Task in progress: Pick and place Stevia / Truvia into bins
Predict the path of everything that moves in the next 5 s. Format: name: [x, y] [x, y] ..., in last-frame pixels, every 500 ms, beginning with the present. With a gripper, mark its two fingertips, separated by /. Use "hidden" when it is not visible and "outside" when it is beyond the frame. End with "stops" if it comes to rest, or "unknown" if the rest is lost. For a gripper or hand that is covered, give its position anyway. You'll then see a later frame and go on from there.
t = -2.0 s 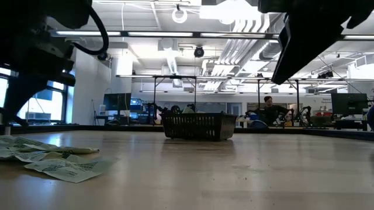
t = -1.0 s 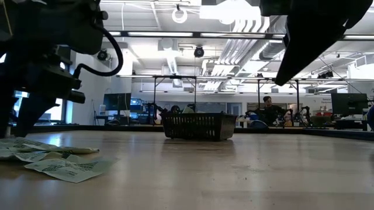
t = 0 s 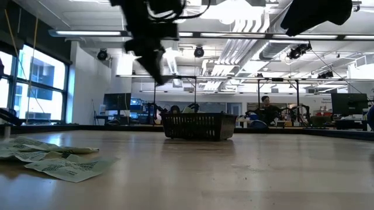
sweetener packet: [165, 79] [174, 118] hidden hidden hidden hidden hidden hidden hidden hidden hidden
sweetener packet: [3, 142] [3, 142] [3, 142] [3, 142] [3, 142] [2, 142] [46, 123] [156, 78] [187, 96] [187, 105] [186, 111]
robot's left gripper: [161, 85]/[160, 85] [172, 117]/[171, 117] [168, 113]/[165, 115] [93, 71]/[80, 64] outside outside [14, 140]/[14, 140] [158, 76]/[158, 76] [184, 112]/[184, 112] [187, 104]/[186, 104] [178, 87]/[176, 88]
robot's right gripper: [283, 29]/[287, 36] [284, 30]/[287, 37] [281, 34]/[285, 41] [281, 38]/[284, 42] [283, 41]/[284, 45] [284, 43]/[286, 47] [286, 45]/[288, 49] [284, 35]/[287, 41] [283, 35]/[287, 41] [285, 38]/[289, 43] [287, 40]/[290, 44]

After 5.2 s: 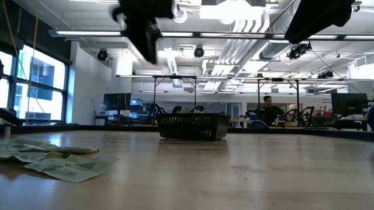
sweetener packet: [30, 141] [30, 141] [30, 141] [29, 140] [64, 124] [157, 99] [195, 101] hidden hidden hidden hidden
sweetener packet: [19, 147] [19, 147] [19, 147] [19, 146] [21, 145] [22, 146] [22, 146] [22, 146] [22, 146] [21, 142] [67, 117]
sweetener packet: [47, 147] [47, 147] [47, 147] [46, 146] [48, 145] [54, 145] [54, 145] [54, 145] [54, 145] [48, 144] [56, 143]
robot's left gripper: [157, 66]/[152, 64] [41, 88]/[29, 83] [60, 106]/[33, 108] [42, 143]/[9, 146] [53, 144]/[53, 144] [174, 82]/[174, 82] [189, 108]/[190, 107] [110, 72]/[99, 65] [14, 107]/outside [3, 144]/outside [39, 141]/[39, 141]
robot's right gripper: [287, 40]/[290, 44] [286, 39]/[288, 43] [285, 38]/[287, 43] [282, 38]/[285, 43] [277, 35]/[280, 40] [267, 24]/[271, 32] [266, 25]/[271, 33] [269, 32]/[272, 37] [272, 34]/[274, 38] [273, 34]/[275, 39] [271, 37]/[275, 42]

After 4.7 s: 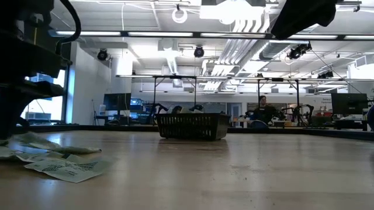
sweetener packet: [20, 139] [109, 98] [206, 86] [212, 117] hidden hidden hidden hidden hidden hidden hidden
sweetener packet: [42, 143] [68, 143] [70, 143] [70, 143] [70, 143] [70, 143] [70, 143] [73, 143] [118, 138] [147, 126] [175, 114]
robot's left gripper: outside [108, 101]/[107, 101] [203, 87]/[203, 87] [212, 110]/[212, 111] [196, 99]/[196, 101] [96, 94]/[101, 94] [64, 125]/[76, 122] [65, 148]/[83, 145] [120, 138]/[120, 138] [175, 75]/[175, 74] [190, 106]/[190, 107]
robot's right gripper: [273, 35]/[276, 40] [270, 37]/[274, 42] [268, 36]/[273, 41] [268, 36]/[273, 41] [268, 36]/[273, 41] [268, 38]/[272, 42] [263, 42]/[267, 45] [263, 43]/[267, 46] [260, 45]/[265, 48] [257, 33]/[262, 38] [256, 36]/[262, 40]

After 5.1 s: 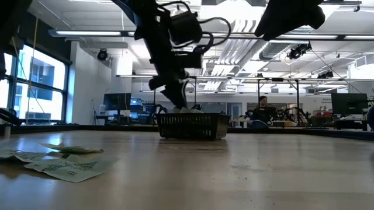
sweetener packet: [72, 149] [72, 149] [72, 149] [76, 146] [96, 135] [169, 100] [188, 105] [186, 112] stops
sweetener packet: [6, 153] [6, 153] [6, 153] [6, 153] [6, 153] [6, 153] [6, 153] [6, 153] [6, 153] [17, 152] [75, 144]
robot's left gripper: [187, 110]/[187, 111] [180, 87]/[176, 86] [98, 107]/[81, 103] [85, 133]/[53, 134] [90, 156]/[86, 157] [168, 95]/[168, 95] [183, 109]/[182, 110] [154, 90]/[145, 86] [45, 88]/[16, 78] [10, 144]/outside [62, 157]/[61, 157]
robot's right gripper: [257, 36]/[263, 41] [259, 39]/[265, 43] [264, 43]/[268, 45] [267, 45]/[270, 48] [269, 48]/[272, 50] [259, 27]/[264, 32] [258, 24]/[263, 30] [258, 28]/[264, 33] [260, 33]/[264, 36] [259, 35]/[263, 38] [257, 29]/[263, 34]

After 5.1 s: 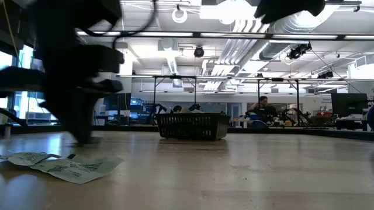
sweetener packet: [87, 142] [166, 99] [202, 103] [197, 110] [195, 113] stops
sweetener packet: [30, 158] [30, 158] [30, 158] [30, 158] [30, 158] [30, 158] [36, 156] [81, 136] [173, 90] [182, 113] [153, 134]
sweetener packet: [78, 169] [78, 169] [78, 169] [78, 169] [78, 169] [78, 169] [83, 168] [96, 160] [74, 155] stops
robot's left gripper: [82, 152]/[80, 153] [182, 68]/[181, 68] [200, 102]/[200, 102] [207, 97]/[206, 98] [159, 78]/[152, 75] [74, 81]/[52, 75] [59, 142]/outside [67, 155]/[66, 155] [179, 84]/[178, 84] [185, 109]/[183, 111] [147, 59]/[143, 54]
robot's right gripper: [255, 20]/[261, 25] outside/[256, 3] outside/[256, 8] [253, 6]/[259, 13] [260, 13]/[265, 20] [267, 41]/[271, 45] [267, 45]/[270, 50] [266, 43]/[268, 47] [263, 23]/[268, 30] [261, 23]/[266, 31] [260, 31]/[265, 37]

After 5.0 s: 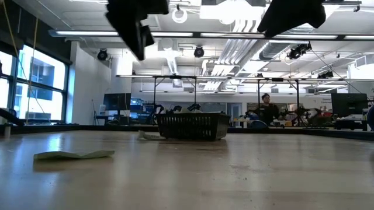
sweetener packet: [151, 136] [151, 136] [151, 136] [149, 136] [159, 106] [180, 90] [186, 111] stops
sweetener packet: [74, 155] [74, 155] [74, 155] [74, 155] [74, 155] [74, 155] [74, 155] [74, 155] [74, 155] [96, 138] [143, 103]
robot's left gripper: [142, 59]/[138, 54] [147, 90]/[146, 89] [148, 131]/[144, 135] [147, 142]/[145, 144] [129, 109]/[129, 109] [179, 106]/[178, 106] [183, 107]/[181, 110] [142, 77]/[140, 72] [106, 113]/[101, 100] [94, 162]/[89, 163] [131, 149]/[130, 150]
robot's right gripper: [260, 32]/[265, 37] [261, 37]/[265, 42] [260, 37]/[265, 42] [260, 37]/[265, 42] [261, 38]/[266, 43] [259, 41]/[265, 45] [260, 41]/[266, 46] [261, 43]/[266, 47] [261, 49]/[265, 52] stops

